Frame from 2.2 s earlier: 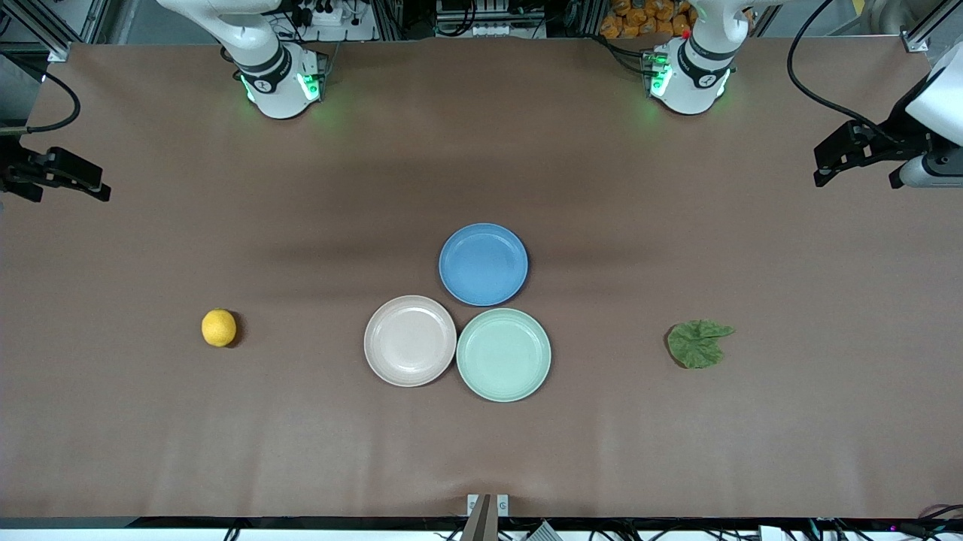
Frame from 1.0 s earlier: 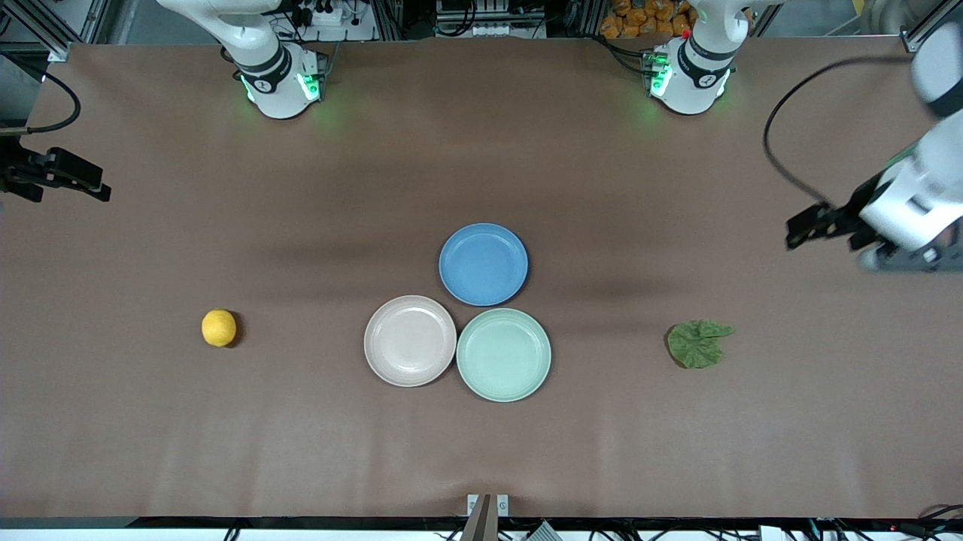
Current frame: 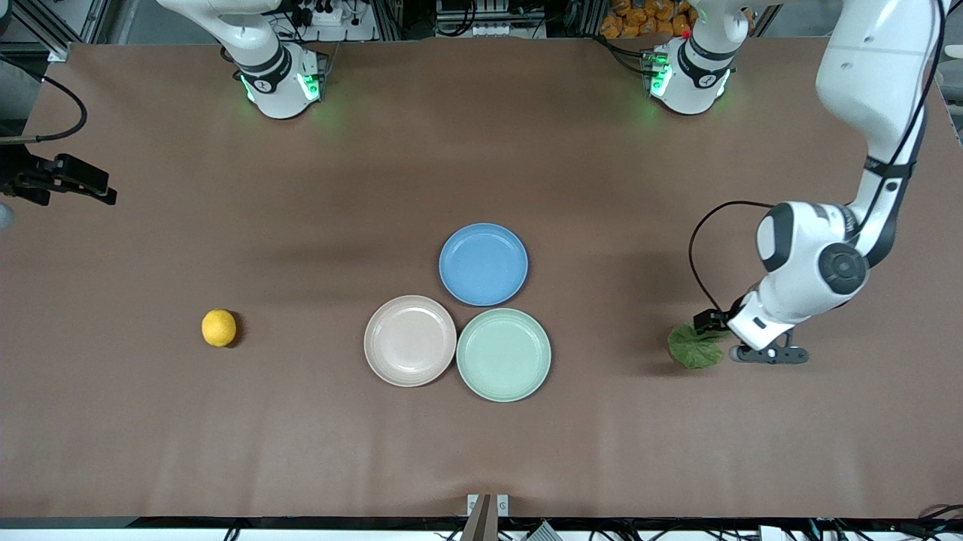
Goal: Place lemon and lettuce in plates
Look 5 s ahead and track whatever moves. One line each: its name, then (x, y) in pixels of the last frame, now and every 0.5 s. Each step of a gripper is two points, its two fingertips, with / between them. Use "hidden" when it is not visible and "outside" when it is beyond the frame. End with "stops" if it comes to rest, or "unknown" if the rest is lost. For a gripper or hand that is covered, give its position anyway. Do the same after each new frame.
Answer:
green lettuce leaf: (698, 344) (698, 344) (697, 345) (697, 347) (700, 352) (679, 354) (632, 349) (585, 344) (548, 342) (524, 343) (506, 344)
robot's left gripper: (701, 331)/(742, 333) (697, 335)/(738, 337) (695, 334)/(727, 336) (697, 335)/(721, 337) (710, 339)/(712, 339) (713, 348)/(714, 348) (666, 344)/(668, 344) (607, 334)/(608, 334) (535, 319)/(536, 319) (511, 324)/(515, 325) (498, 324)/(532, 332)
robot's right gripper: (52, 200)/(113, 199) (62, 209)/(121, 208) (103, 247)/(156, 246) (149, 274)/(195, 273) (174, 292)/(217, 292) (193, 311)/(233, 311) (195, 322)/(235, 322) (203, 329)/(241, 329) (207, 331)/(245, 331) (212, 332)/(244, 332) (216, 338)/(241, 337)

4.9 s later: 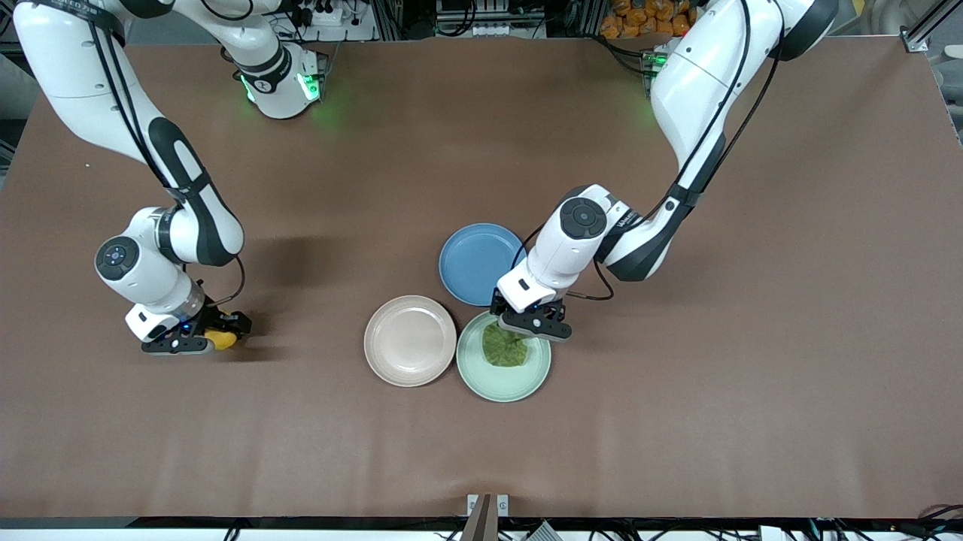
yellow lemon: (220, 335) (252, 335) (285, 335) (325, 334) (370, 333) (398, 335) (404, 335) stops
robot's left gripper: (499, 321)/(527, 329) (535, 341)/(580, 347) (608, 329)/(659, 328) (698, 317)/(754, 314) (739, 296)/(797, 291) (754, 276)/(814, 269) (761, 274)/(821, 267) (765, 266)/(826, 259) (764, 262)/(823, 255) (769, 246)/(829, 239) (789, 236)/(849, 230)
robot's right gripper: (216, 337)/(241, 336) (224, 339)/(249, 338) (272, 338)/(297, 340) (326, 335)/(350, 339) (377, 330)/(401, 335) (394, 336)/(417, 341) (401, 333)/(424, 338) (397, 331)/(428, 338) (394, 334)/(430, 342) (371, 339)/(409, 345) (319, 339)/(359, 340)

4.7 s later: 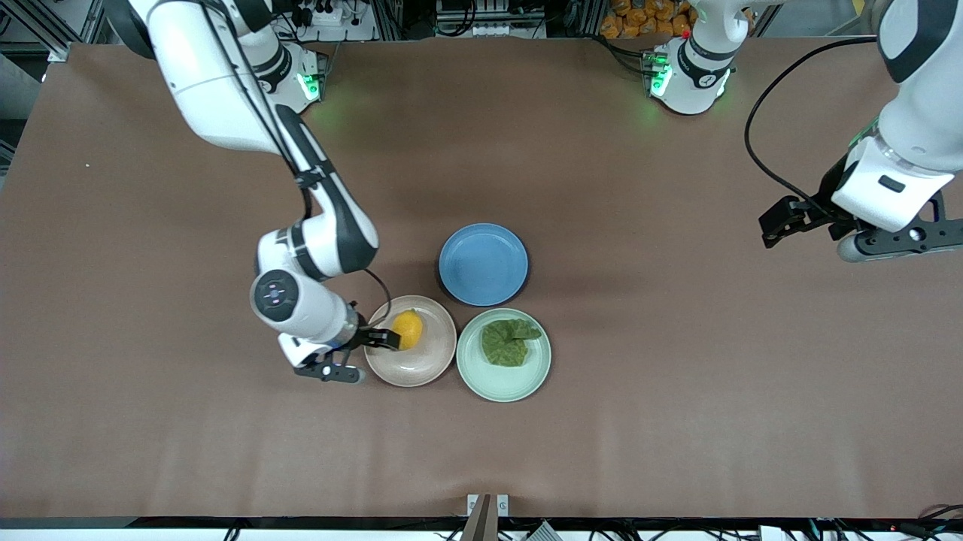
robot's left gripper: (769, 242)/(830, 234) (792, 230)/(852, 224) (803, 213)/(863, 209) (810, 200)/(871, 195) (811, 200)/(872, 195) (824, 194)/(886, 188) (832, 188)/(895, 181) (831, 187)/(895, 180) (824, 181)/(887, 175) stops
robot's right gripper: (354, 341)/(393, 345) (292, 337)/(333, 339) (226, 337)/(268, 332) (173, 338)/(218, 334) (127, 317)/(178, 314) (81, 257)/(137, 254) (45, 201)/(105, 198) (49, 185)/(109, 181) (61, 197)/(121, 192) (55, 201)/(116, 196) (37, 199)/(101, 195)

